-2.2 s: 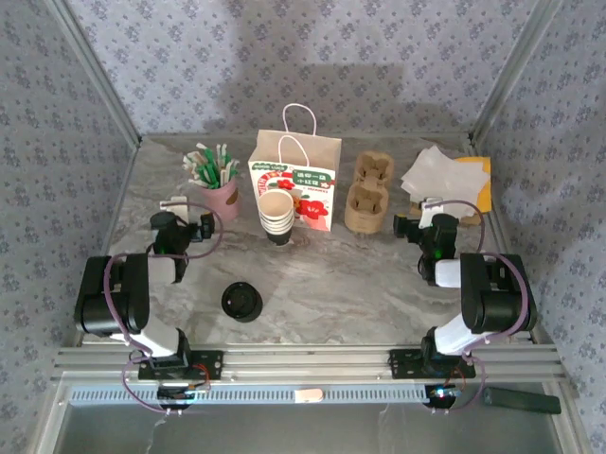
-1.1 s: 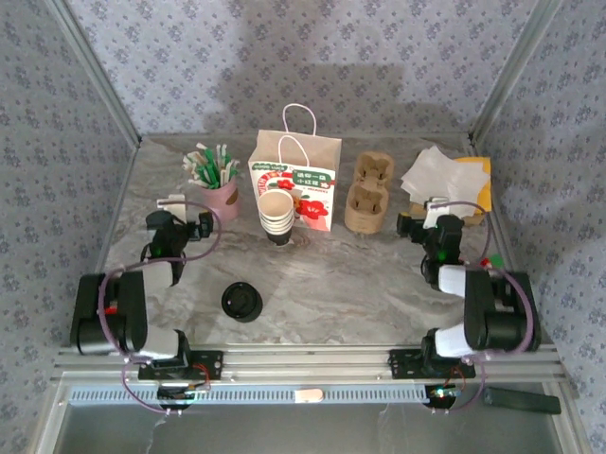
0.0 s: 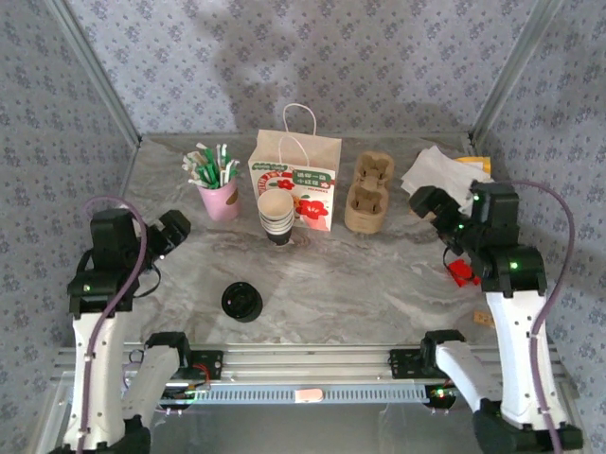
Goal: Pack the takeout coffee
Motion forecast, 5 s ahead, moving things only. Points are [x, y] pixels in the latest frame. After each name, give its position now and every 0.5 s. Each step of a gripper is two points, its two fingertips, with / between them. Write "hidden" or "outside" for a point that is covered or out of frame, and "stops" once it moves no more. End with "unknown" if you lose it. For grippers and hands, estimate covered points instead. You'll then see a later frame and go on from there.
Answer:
single paper cup: [276, 211] [276, 211] [276, 211] [276, 211] [271, 209] [268, 208] [260, 206] [263, 209] [281, 217] [299, 225] [324, 283]
stack of paper cups: [276, 219] [276, 219] [276, 219] [276, 219] [273, 218] [269, 217] [260, 217] [253, 218] stops
robot's left gripper: [153, 244]/[180, 221] [188, 242]/[222, 231] [201, 238]/[230, 224] [201, 243]/[229, 227] [199, 242]/[228, 227] [200, 243]/[228, 227] [198, 242]/[226, 225] [193, 236]/[222, 219] [186, 226]/[216, 208] [197, 246]/[229, 233] [201, 274]/[234, 263]
robot's right gripper: [417, 198]/[442, 224] [322, 221]/[350, 233] [292, 206]/[309, 219] [285, 202]/[295, 211] [284, 205]/[289, 210] [286, 208]/[287, 208] [278, 206]/[279, 207] [269, 200]/[270, 201] [271, 187]/[272, 188] [317, 212]/[319, 212] [347, 289]/[350, 289]

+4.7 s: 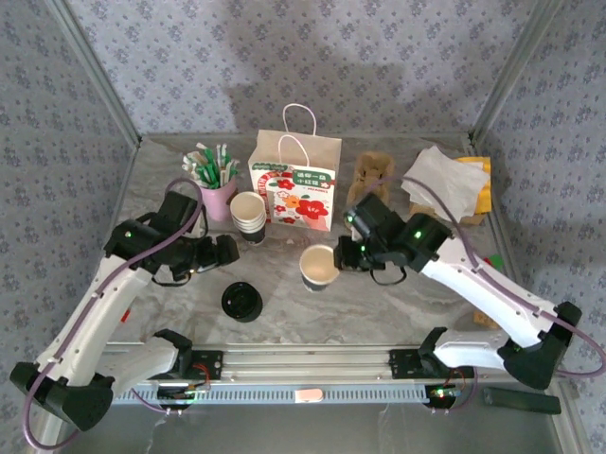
single paper cup: [319, 268] [329, 297] stops
single black lid: [241, 300] [241, 300] [241, 300] [241, 300] [240, 300] [240, 297] [241, 290] [247, 278] [262, 260] [277, 241] [297, 209]
robot's left gripper: [197, 268]/[231, 256] [203, 275]/[236, 263] [203, 278]/[233, 269] [210, 294]/[230, 292] [215, 293]/[228, 294] [222, 293]/[227, 294] [222, 291]/[225, 291] [223, 286]/[226, 286] [233, 270]/[234, 270] [267, 247]/[267, 246] [290, 219]/[291, 218]
robot's right gripper: [338, 260]/[340, 261] [344, 288]/[349, 288] [341, 271]/[360, 268] [339, 266]/[361, 259] [344, 267]/[367, 260] [349, 262]/[373, 256] [350, 261]/[375, 255] [351, 256]/[376, 251] [337, 235]/[362, 230] [342, 219]/[362, 213] [338, 195]/[345, 196]

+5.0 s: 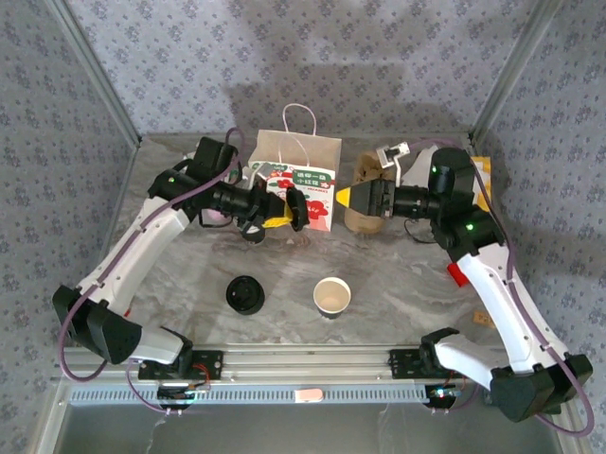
single black lid: [297, 209] [314, 207] [320, 207] [325, 207] [329, 206] [331, 206] [333, 206] [335, 205] [337, 204] [339, 202] [342, 201]
robot's left gripper: [290, 219]/[290, 218] [306, 219]/[307, 218] [312, 221]/[313, 220] [318, 221]/[319, 219] [323, 221]/[324, 219] [324, 222]/[325, 220] [325, 222]/[326, 220] [327, 221]/[328, 220] [329, 219]/[330, 218] stops
robot's right gripper: [338, 195]/[345, 197] [334, 237]/[344, 199] [327, 234]/[333, 193] [324, 232]/[326, 190] [322, 231]/[322, 189] [326, 227]/[325, 184] [326, 229]/[320, 187] [325, 231]/[320, 189] [326, 230]/[321, 190] [327, 227]/[323, 190] [328, 225]/[326, 189]

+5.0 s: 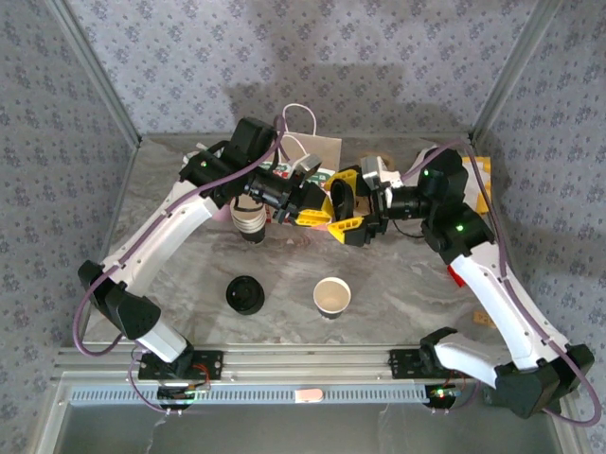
single black lid: [342, 201] [350, 206] [359, 219] [359, 243] [344, 273] [334, 283] [333, 287] [332, 288] [331, 289] stops
robot's left gripper: [328, 219]/[332, 215] [314, 208]/[319, 202] [287, 195]/[294, 190] [261, 199]/[269, 195] [244, 216]/[252, 214] [238, 219]/[247, 217] [236, 217]/[245, 216] [233, 217]/[242, 215] stops
robot's right gripper: [328, 225]/[327, 189] [331, 222]/[338, 191] [342, 228]/[361, 211] [342, 259]/[364, 249] [334, 283]/[357, 268] [320, 293]/[344, 275] [321, 298]/[346, 278] [320, 300]/[347, 279] [319, 302]/[346, 280] [321, 307]/[347, 282] [325, 307]/[350, 282]

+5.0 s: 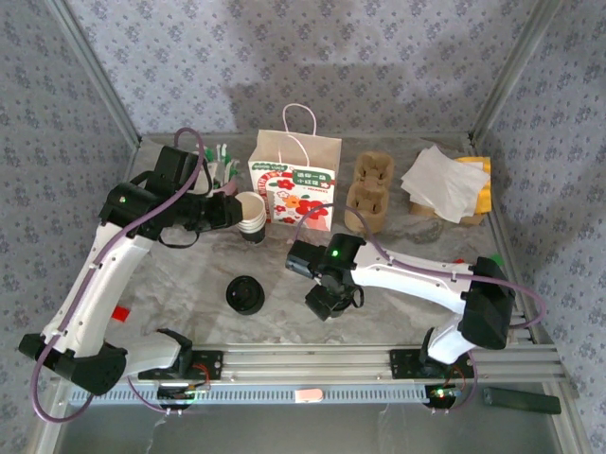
robot's left gripper: [230, 217]/[239, 215] [230, 217]/[239, 215] [225, 215]/[241, 212] [231, 227]/[267, 236] [225, 226]/[260, 245] [226, 230]/[260, 249] stops
robot's right gripper: [325, 307]/[350, 282] [323, 307]/[349, 281] [322, 293]/[351, 268] [322, 292]/[358, 283] [320, 292]/[353, 290] stops

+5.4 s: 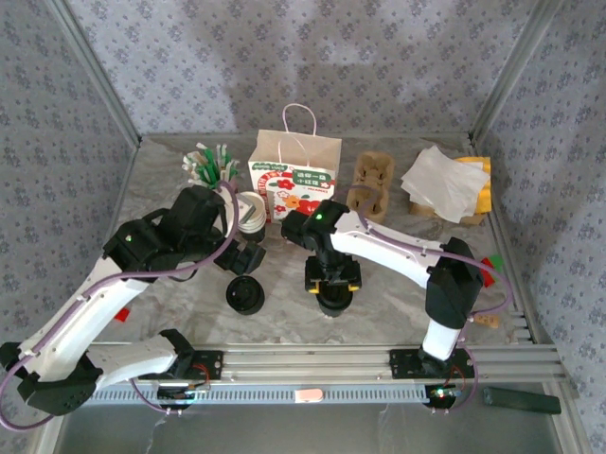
robot's left gripper: [224, 228]/[258, 250] [223, 227]/[256, 249] [221, 226]/[254, 248] [222, 223]/[256, 244] [220, 216]/[256, 234] [218, 219]/[255, 236] [221, 218]/[257, 234] [222, 216]/[259, 232] [225, 215]/[261, 231] stops
robot's right gripper: [321, 289]/[350, 288] [322, 291]/[351, 289] [316, 286]/[348, 282] [319, 280]/[352, 275] [322, 271]/[358, 268] [320, 289]/[347, 268] [326, 296]/[341, 267] stops

